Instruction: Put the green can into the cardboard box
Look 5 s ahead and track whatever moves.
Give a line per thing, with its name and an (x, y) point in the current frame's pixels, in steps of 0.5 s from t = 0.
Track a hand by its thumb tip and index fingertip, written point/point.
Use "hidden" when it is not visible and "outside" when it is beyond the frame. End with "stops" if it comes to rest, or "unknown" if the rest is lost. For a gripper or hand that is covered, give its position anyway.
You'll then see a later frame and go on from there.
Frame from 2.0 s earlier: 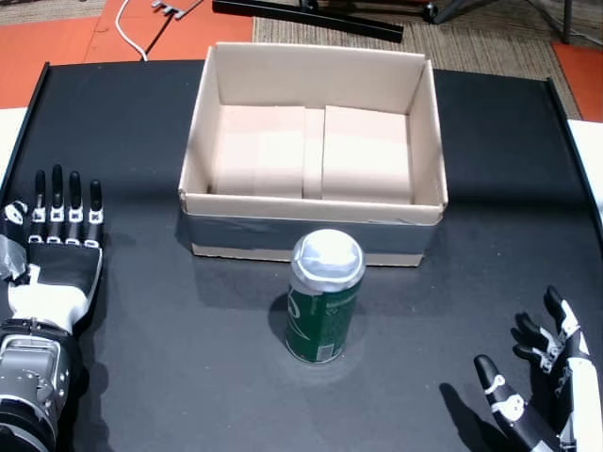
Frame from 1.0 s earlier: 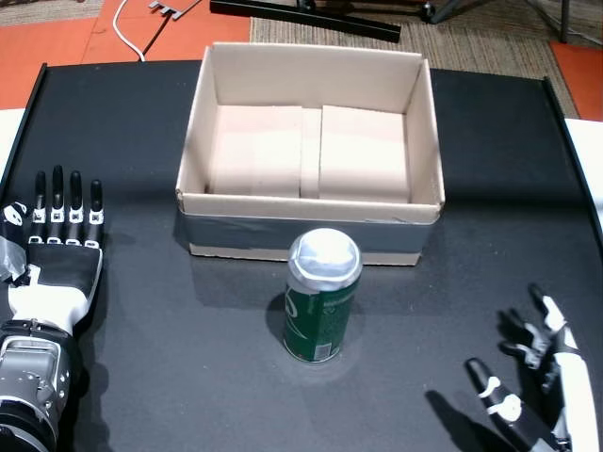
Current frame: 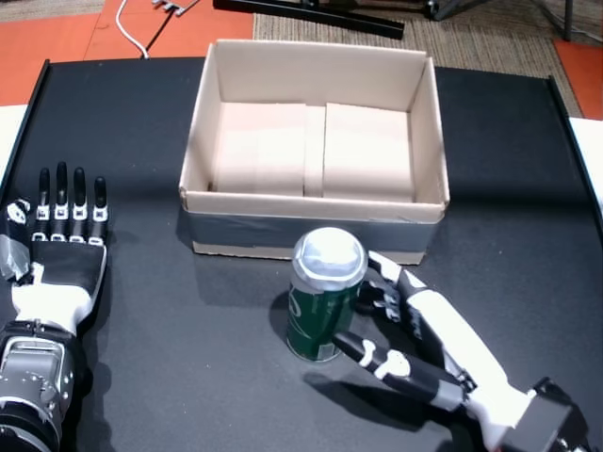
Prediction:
green soda can: (323, 296) (325, 296) (326, 296) (350, 300) (353, 252) (332, 130) (318, 8) (276, 12) (316, 24) (330, 45) (327, 73)
left robot hand: (24, 202)/(44, 170) (24, 203)/(44, 170) (24, 202)/(44, 170) (26, 202)/(47, 169) (26, 201)/(47, 168) (28, 199)/(48, 166) (32, 197)/(53, 165) (35, 196)/(56, 164) (35, 196)/(55, 163) (38, 197)/(58, 163) (43, 199)/(63, 162)
right robot hand: (335, 338)/(363, 256) (287, 312)/(302, 224) (284, 306)/(298, 217) (289, 276)/(314, 251) (283, 244)/(318, 195) (255, 138)/(299, 84) (224, 2)/(283, 0) (184, 30)/(224, 0) (220, 21)/(259, 0) (236, 42)/(278, 14) (241, 83)/(286, 38)

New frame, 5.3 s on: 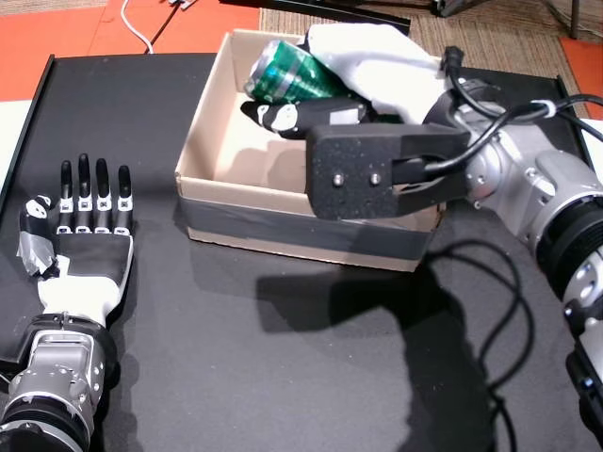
green soda can: (325, 90) (329, 99) (334, 104) (323, 129) (287, 169) (267, 189) (266, 190) (264, 206) (262, 230) (263, 256) (267, 274)
open cardboard box: (312, 152) (312, 152) (312, 152) (312, 152) (310, 152) (309, 152) (309, 152) (309, 157) (308, 165) (290, 188) (268, 219)
left robot hand: (46, 200)/(66, 162) (45, 200)/(65, 162) (45, 200)/(65, 163) (46, 200)/(65, 163) (46, 200)/(66, 163) (46, 200)/(66, 165) (44, 200)/(64, 165) (42, 203)/(61, 168) (41, 208)/(61, 173) (39, 207)/(59, 174) (35, 201)/(57, 168)
right robot hand: (243, 107)/(290, 52) (250, 117)/(298, 62) (257, 123)/(304, 69) (269, 108)/(297, 79) (264, 109)/(286, 63) (260, 77)/(302, 35) (289, 105)/(308, 58) (329, 180)/(318, 134) (359, 238)/(338, 211) (375, 246)/(362, 191) (408, 175)/(394, 89)

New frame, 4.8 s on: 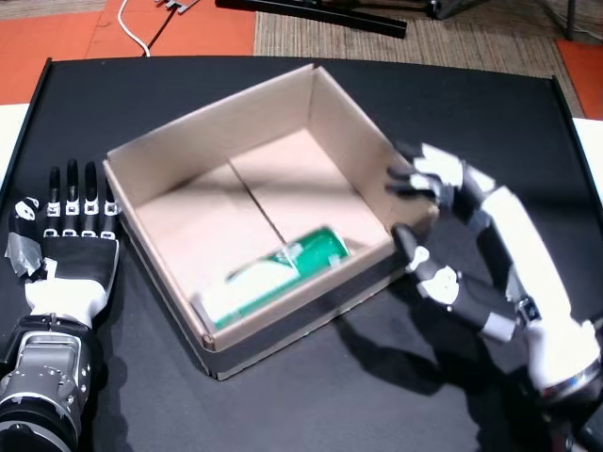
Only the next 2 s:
green soda can: (271, 282) (260, 264) (266, 273) (271, 283) (272, 284)
right robot hand: (397, 229)/(394, 146) (424, 94)/(394, 5) (452, 217)/(438, 134) (480, 340)/(483, 263) (487, 387)/(496, 340)

